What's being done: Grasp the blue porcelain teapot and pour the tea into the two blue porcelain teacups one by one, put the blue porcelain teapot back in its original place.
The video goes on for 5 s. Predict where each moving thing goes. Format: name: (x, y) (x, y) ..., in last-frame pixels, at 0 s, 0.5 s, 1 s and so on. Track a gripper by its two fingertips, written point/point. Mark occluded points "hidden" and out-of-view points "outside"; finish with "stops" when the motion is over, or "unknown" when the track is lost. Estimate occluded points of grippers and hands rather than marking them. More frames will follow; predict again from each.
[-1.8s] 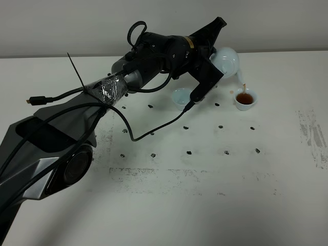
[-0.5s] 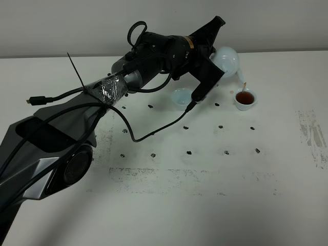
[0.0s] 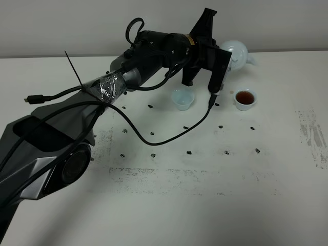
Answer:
blue porcelain teapot: (232, 55) (237, 46) (238, 85) (242, 111) (244, 113) (243, 97) (218, 95) (172, 112) (132, 125) (119, 115) (116, 97)
black robot gripper: (215, 49)/(215, 55) (216, 49)/(219, 54) (217, 86)/(221, 91) (223, 110)/(226, 115) (224, 112)/(228, 116) (223, 97)/(226, 102) (198, 97)/(201, 102) (152, 113)/(156, 117) (112, 124)/(116, 129) (101, 112)/(103, 117) (98, 92)/(100, 98)

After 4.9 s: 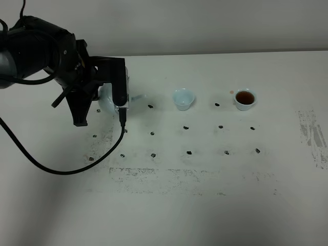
blue porcelain teapot: (114, 98) (129, 90) (145, 81) (156, 81) (155, 79) (155, 78) (154, 78) (153, 78) (153, 77) (153, 77) (157, 75)
black robot gripper: (96, 94)/(98, 99) (112, 85)/(114, 90) (128, 76)/(130, 81) (140, 76)/(142, 81) (139, 73)/(141, 79) (139, 72)/(140, 77) (139, 70)/(140, 75) (139, 67)/(139, 72) (139, 67)/(138, 72) (139, 66)/(138, 71) (144, 64)/(143, 69)

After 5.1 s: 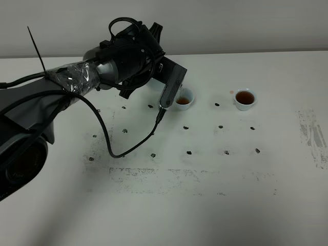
blue porcelain teapot: (158, 75) (159, 75) (158, 74) (158, 73) (160, 72) (163, 70) (165, 69) stops
black robot gripper: (145, 64)/(143, 69) (146, 64)/(144, 69) (146, 61)/(144, 67) (146, 61)/(144, 66) (149, 60)/(146, 65) (153, 57)/(150, 62) (155, 56)/(151, 60) (157, 56)/(153, 60) stops

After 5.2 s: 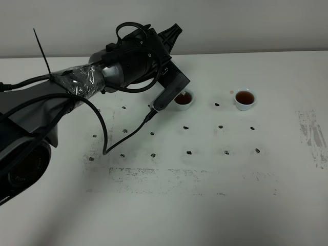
blue porcelain teapot: (166, 71) (165, 73) (163, 74) (155, 75) (143, 82) (110, 118) (92, 146) (88, 151) (90, 147) (89, 149) (89, 151)
black robot gripper: (157, 57)/(154, 61) (153, 63)/(151, 67) (147, 70)/(148, 75) (137, 81)/(141, 85) (124, 91)/(129, 95) (92, 129)/(97, 133) (75, 159)/(80, 162) (72, 163)/(77, 166) (73, 159)/(79, 162) (73, 161)/(79, 164) (73, 163)/(78, 166)

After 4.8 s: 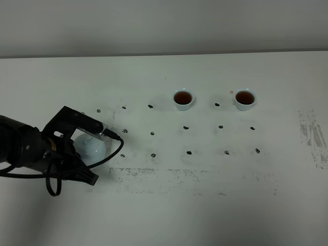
black robot gripper: (73, 163)/(78, 166) (73, 163)/(78, 166) (68, 166)/(79, 172) (55, 178)/(71, 186) outside outside outside outside outside outside outside

